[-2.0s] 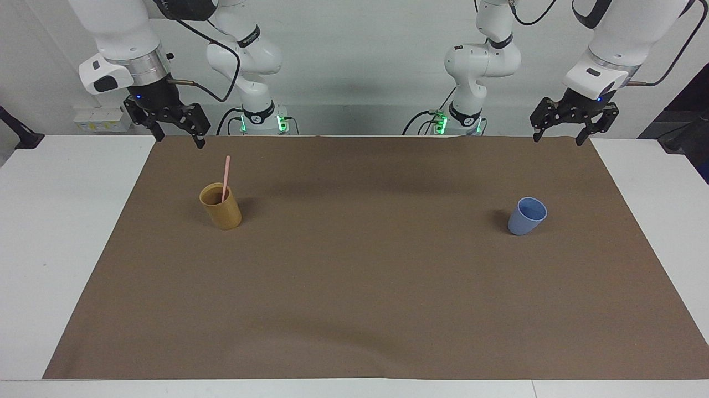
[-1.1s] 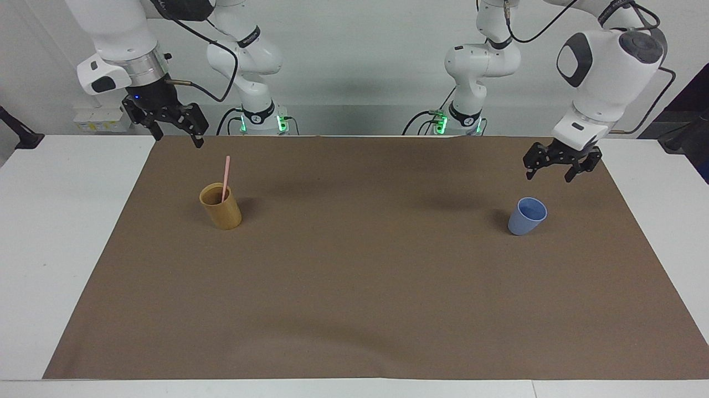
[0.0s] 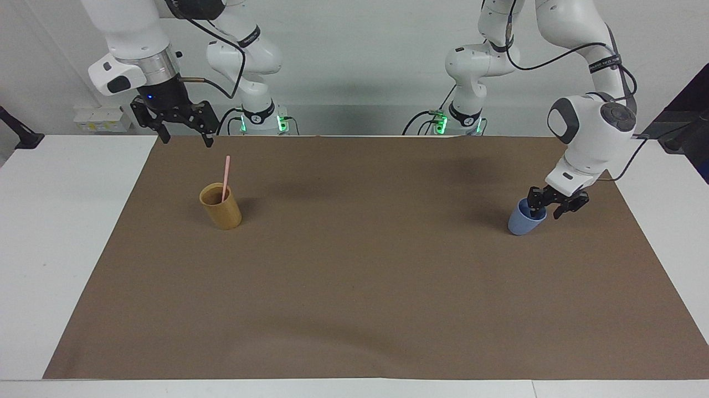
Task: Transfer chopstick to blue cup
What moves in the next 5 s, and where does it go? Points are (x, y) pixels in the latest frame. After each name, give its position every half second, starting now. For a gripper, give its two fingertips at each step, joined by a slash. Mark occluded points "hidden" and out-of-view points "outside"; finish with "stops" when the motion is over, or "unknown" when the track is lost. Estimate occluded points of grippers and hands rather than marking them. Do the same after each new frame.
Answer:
blue cup: (527, 216) (527, 218) (529, 219) (478, 215) (420, 207) (408, 211) stops
pink chopstick: (225, 189) (225, 189) (225, 189) (225, 189) (225, 189) (225, 189) (225, 189) (225, 189) (226, 190) (228, 188) (228, 169)
robot's left gripper: (533, 215)/(557, 217) (543, 217)/(546, 217) (540, 217)/(542, 217) (477, 213)/(479, 213) (422, 204)/(423, 204) (419, 208)/(421, 208) (412, 208)/(427, 207) (410, 190)/(443, 189) (473, 166)/(509, 167) (522, 139)/(561, 141) (528, 139)/(569, 141)
robot's right gripper: (169, 139)/(209, 143) (171, 139)/(211, 143) (171, 139)/(212, 142) (174, 138)/(214, 141) (183, 142)/(221, 146) (199, 153)/(234, 156) (210, 158)/(242, 161) (219, 161)/(236, 163) (226, 161)/(229, 161) (220, 153)/(223, 153) (223, 115)/(227, 115)

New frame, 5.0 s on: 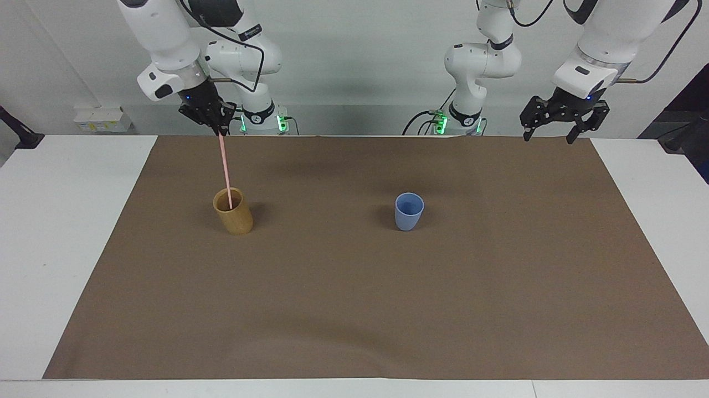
pink chopstick: (226, 170) (266, 142) (329, 144) (385, 148) (413, 158) (412, 171) (409, 185) (407, 194) (404, 195) stops
robot's left gripper: (528, 139)/(568, 141) (538, 138)/(578, 140) (544, 138)/(585, 140) (551, 139)/(591, 142) (553, 138)/(592, 141) (549, 138)/(588, 141) (543, 136)/(582, 140) stops
robot's right gripper: (222, 117)/(226, 117) (266, 97)/(269, 97) (347, 100)/(349, 101) (388, 113)/(390, 114) (415, 130)/(417, 132) (413, 143)/(415, 146) (413, 158)/(414, 160) (410, 166)/(412, 169) (408, 163)/(414, 172) (398, 158)/(414, 178) (366, 164)/(387, 181)

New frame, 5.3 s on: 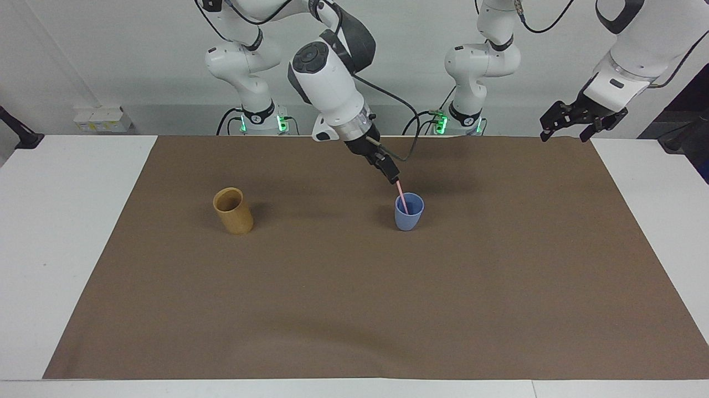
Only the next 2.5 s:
robot's right gripper: (331, 171)/(354, 186) (256, 157)/(287, 166) (181, 128)/(220, 136) (167, 120)/(208, 127) (172, 123)/(212, 129) (178, 123)/(217, 128)

